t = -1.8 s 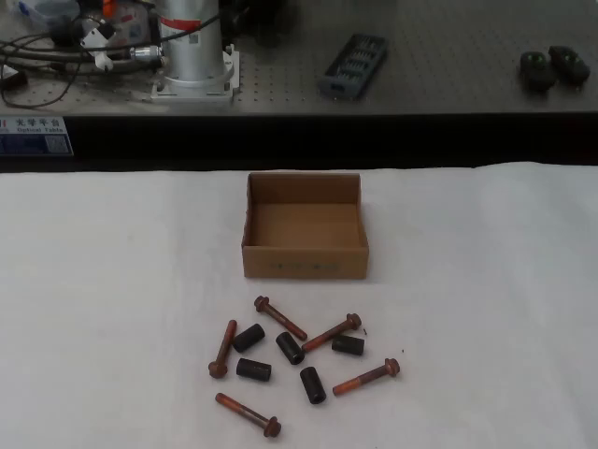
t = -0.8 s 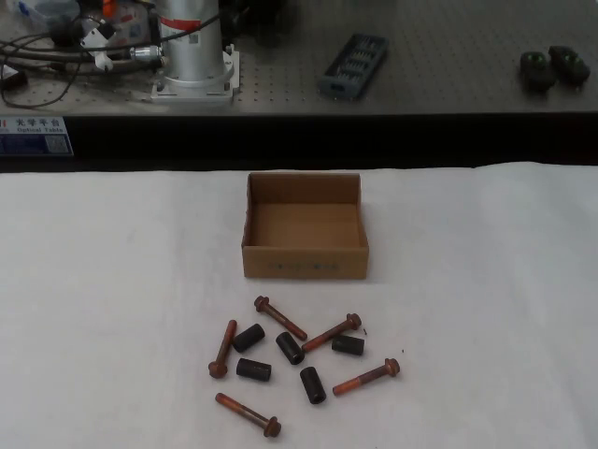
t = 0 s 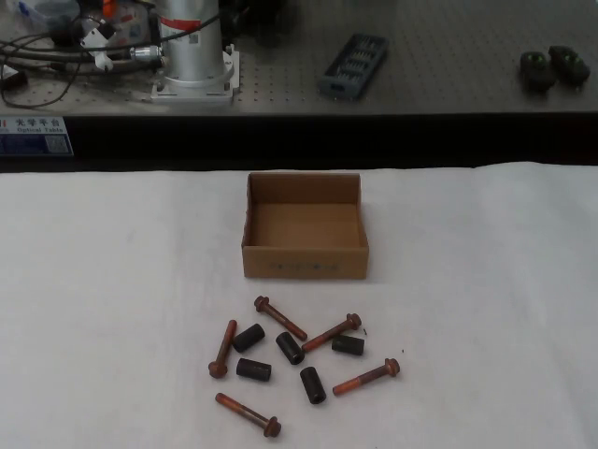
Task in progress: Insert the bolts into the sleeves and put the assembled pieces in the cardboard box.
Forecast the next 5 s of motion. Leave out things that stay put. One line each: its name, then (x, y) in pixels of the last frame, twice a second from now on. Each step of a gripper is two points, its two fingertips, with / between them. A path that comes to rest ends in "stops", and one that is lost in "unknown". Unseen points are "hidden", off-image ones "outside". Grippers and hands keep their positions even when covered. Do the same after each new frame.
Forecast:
copper flange bolt: (250, 416) (250, 416) (250, 417) (250, 417) (250, 417) (250, 417) (250, 417) (250, 418) (250, 418) (246, 400) (229, 355)
robot's left gripper: outside (31, 445)/(32, 445) (35, 410)/(35, 410) (111, 315)/(112, 315) (245, 295)/(245, 296) (274, 295)/(274, 295) (289, 327)/(288, 350) (289, 338)/(285, 369) (296, 365)/(291, 390) (305, 355)/(305, 363) (267, 250)/(272, 255)
robot's right gripper: outside outside outside (480, 286)/(483, 285) (473, 268)/(476, 268) (473, 268)/(476, 267) (473, 268)/(476, 267) (476, 293)/(478, 292) (476, 293)/(478, 292) (476, 293)/(478, 292) (451, 289)/(453, 288)

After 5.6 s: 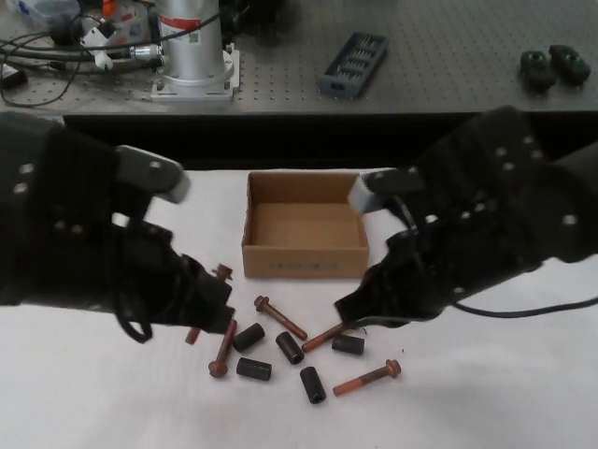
copper flange bolt: (209, 302) (206, 238) (214, 222) (215, 220) (220, 221) (228, 225) (303, 228) (372, 244) (391, 248) (396, 230) (397, 216)
black sleeve: (313, 384) (313, 384) (320, 389) (322, 392) hidden hidden (372, 320) (384, 359) (383, 351) (369, 317) (387, 293)
robot's left gripper: (233, 227)/(239, 230) (216, 150)/(223, 154) (224, 136)/(231, 140) (224, 132)/(231, 136) (224, 132)/(231, 136) (228, 133)/(234, 136) (325, 131)/(331, 138) (399, 156)/(405, 165) (419, 156)/(424, 165) (422, 139)/(427, 149) (423, 120)/(428, 130)
robot's right gripper: (352, 316)/(355, 315) (314, 336)/(316, 336) (308, 376)/(332, 367) (305, 398)/(331, 388) (312, 398)/(321, 394) (320, 365)/(330, 360) (370, 327)/(380, 320) (388, 379)/(393, 368) (389, 364)/(394, 352) (358, 325)/(364, 314) (396, 283)/(401, 273)

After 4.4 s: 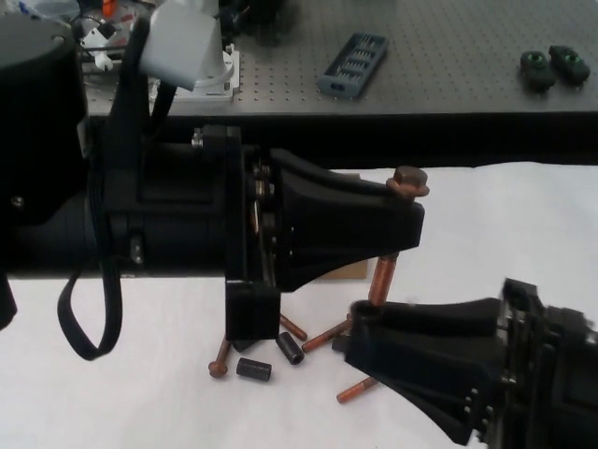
copper flange bolt: (395, 234) (397, 215) (394, 221) (397, 212) (397, 211) (396, 213) (387, 256) (385, 257) (376, 190) (342, 137) (300, 132)
black sleeve: (365, 324) (385, 293) (394, 294) (390, 311) (389, 315) (383, 289) (383, 274) (387, 242) (377, 175) (341, 124) (299, 122)
robot's left gripper: (422, 140)/(427, 150) (423, 126)/(428, 136) (421, 126)/(426, 136) (421, 116)/(427, 125) (421, 115)/(427, 125) (421, 115)/(427, 125) (423, 124)/(428, 134) (392, 80)/(426, 108) (236, 47)/(253, 39) (180, 175)/(190, 173) (92, 265)/(119, 267)
robot's right gripper: (360, 327)/(366, 316) (389, 289)/(394, 279) (395, 302)/(399, 292) (391, 317)/(395, 307) (390, 321)/(393, 310) (380, 293)/(384, 282) (387, 260)/(390, 249) (390, 246)/(394, 237) (406, 152)/(414, 151) (327, 120)/(336, 121) (291, 128)/(299, 130)

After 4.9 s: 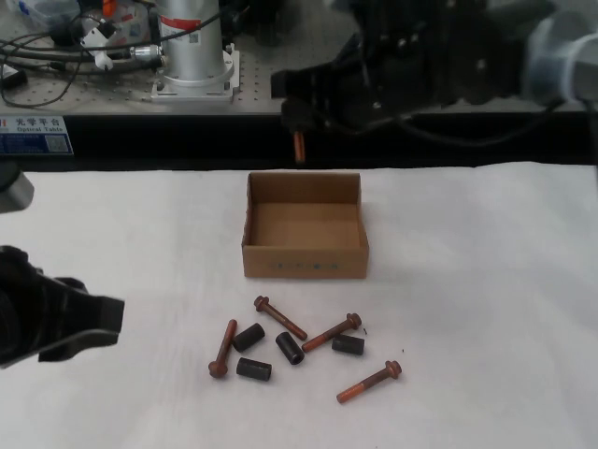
copper flange bolt: (297, 125) (311, 159) (324, 193) (337, 227) (333, 229) stops
black sleeve: (296, 115) (310, 151) (324, 187) (337, 223) (333, 225) stops
robot's left gripper: (98, 257)/(124, 257) (74, 284)/(102, 286) (71, 292)/(99, 294) (70, 292)/(99, 295) (79, 298)/(106, 302) (132, 276)/(155, 290) (189, 298)/(205, 319) (263, 270)/(267, 287) (286, 292)/(286, 312) (284, 310)/(281, 339) (303, 303)/(300, 333)
robot's right gripper: (294, 116)/(303, 118) (302, 177)/(310, 176) (334, 202)/(342, 201) (335, 204)/(351, 203) (349, 212)/(364, 210) (370, 164)/(385, 160) (396, 182)/(411, 177) (481, 228)/(498, 221) (577, 268)/(596, 260) (581, 271)/outside (581, 271)/outside

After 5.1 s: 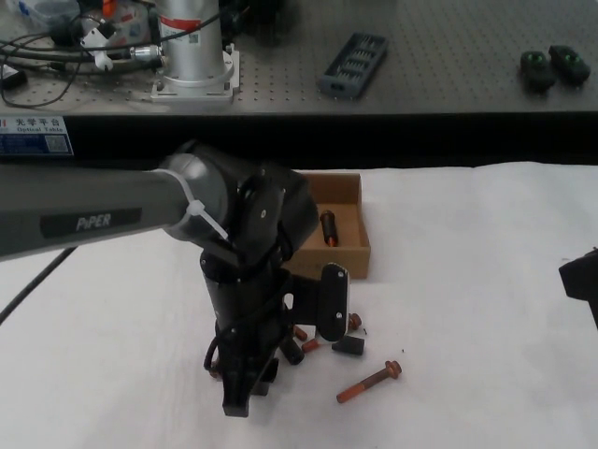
black sleeve: (262, 369) (263, 369) (269, 339) (244, 268) (157, 147) (86, 137) (82, 144) (81, 146) (78, 153) (82, 154) (103, 190)
robot's left gripper: (302, 310)/(299, 339) (298, 326)/(296, 349) (276, 313)/(281, 327) (259, 182)/(272, 193) (151, 16)/(171, 30) (81, 9)/(104, 25) (80, 20)/(103, 36) (80, 20)/(103, 36) (79, 34)/(101, 50) (79, 34)/(101, 50) (120, 77)/(139, 92)
robot's right gripper: (581, 271)/outside (581, 271)/outside (516, 279)/(535, 284) (475, 263)/(492, 276) (372, 328)/(375, 332) (366, 365)/(369, 367) (358, 362)/(366, 371) (362, 362)/(381, 387) (370, 368)/(384, 389) (372, 380)/(376, 385) (375, 362)/(380, 366)

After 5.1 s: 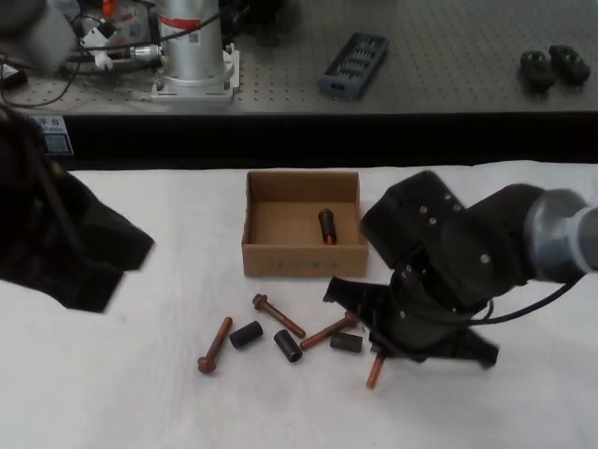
black sleeve: (125, 237) (198, 281) (259, 312) (307, 314) (319, 310) (324, 317) (329, 326) (332, 330) (330, 321) (328, 312) (326, 306)
copper flange bolt: (382, 355) (421, 301) (425, 227) (401, 224) (371, 241) (361, 251) (356, 261) (349, 271) (341, 285) (333, 299) (327, 309)
robot's left gripper: (146, 133)/(163, 146) (220, 222)/(234, 233) (263, 238)/(274, 252) (327, 256)/(337, 277) (331, 238)/(341, 263) (343, 261)/(350, 290) (346, 266)/(352, 297) (346, 270)/(351, 300) (345, 263)/(351, 294) (343, 253)/(350, 282) (333, 226)/(343, 253)
robot's right gripper: (384, 345)/(389, 348) (424, 287)/(430, 287) (424, 196)/(428, 191) (402, 204)/(404, 197) (377, 215)/(377, 207) (354, 217)/(355, 208) (353, 247)/(354, 239) (347, 250)/(349, 242) (339, 270)/(340, 262) (339, 274)/(353, 236) (333, 289)/(343, 251)

